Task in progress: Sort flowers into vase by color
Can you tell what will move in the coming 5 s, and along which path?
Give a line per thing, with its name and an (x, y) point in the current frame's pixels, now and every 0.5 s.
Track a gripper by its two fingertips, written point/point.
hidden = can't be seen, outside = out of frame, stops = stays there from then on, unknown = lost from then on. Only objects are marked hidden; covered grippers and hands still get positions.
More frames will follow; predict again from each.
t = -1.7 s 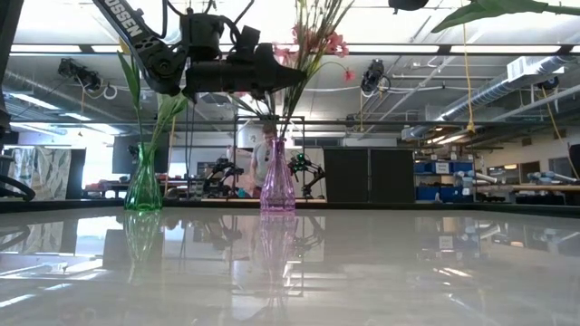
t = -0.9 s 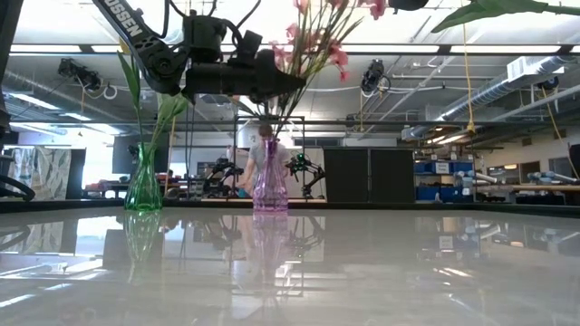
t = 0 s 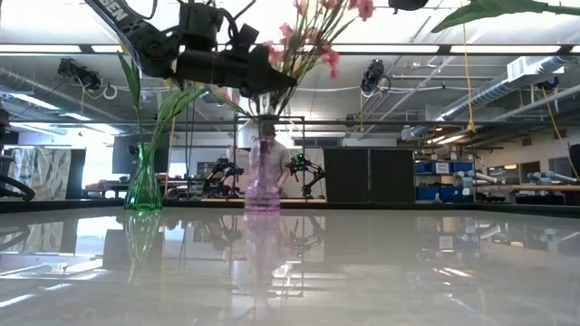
pink glass vase: (263, 181) (254, 181) (248, 181) (244, 181) (240, 181) (240, 181) (233, 181) stops
bunch of pink flowers: (280, 67) (273, 67) (267, 67) (264, 67) (261, 67) (261, 67) (255, 67) stops
pink flower stem: (314, 40) (310, 39) (305, 37) (305, 39) (306, 43) (306, 43) (301, 40) (295, 35) (290, 31) (279, 25) (227, 33)
robot's left gripper: (297, 82)/(297, 82) (291, 82)/(291, 82) (287, 77)/(287, 77) (286, 77)/(286, 77) (285, 82)/(285, 82) (285, 82)/(285, 82) (279, 76)/(279, 76) (278, 69)/(278, 69) (270, 62)/(270, 61) (270, 44)/(270, 44) (240, 18)/(240, 18)

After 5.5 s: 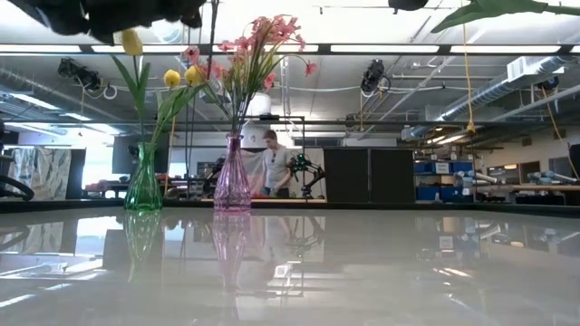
pink flower stem: (213, 27) (208, 25) (199, 16) (194, 5) hidden hidden hidden hidden hidden (190, 2) (190, 3)

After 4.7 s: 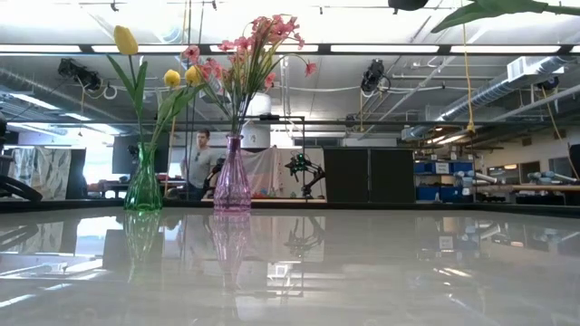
pink flower stem: (190, 2) (190, 5) (198, 2) (199, 4) (204, 5) (208, 5) (216, 6) (224, 6) stops

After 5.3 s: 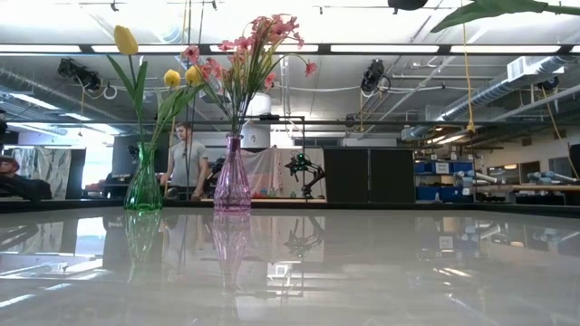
pink flower stem: (229, 2) (229, 3) (234, 6) (233, 3) (229, 2) (232, 10) (235, 17) (220, 18) (211, 17) (209, 19) (214, 26)

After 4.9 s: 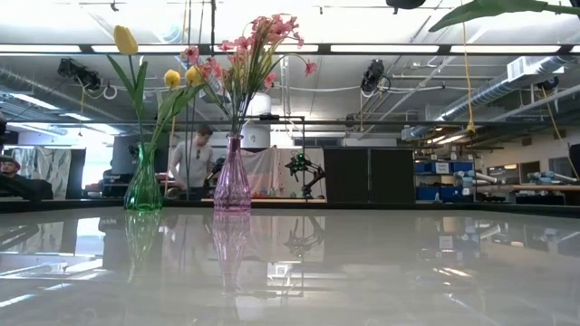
pink flower stem: (213, 25) (216, 29) (215, 29) (212, 29) (205, 31) (198, 32) (201, 34) (202, 35) (204, 35) stops

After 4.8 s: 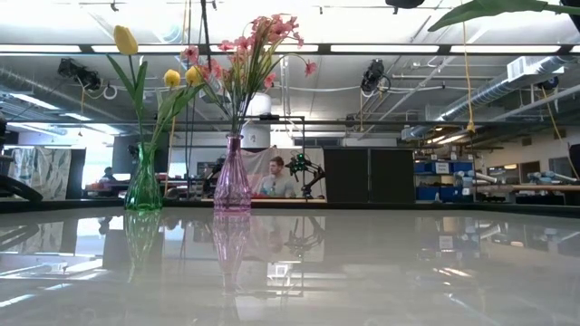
pink flower stem: (207, 35) (207, 35) (207, 35) (207, 35) (207, 35) (207, 35) (213, 35) (219, 34) (220, 33) (221, 33) (214, 38)

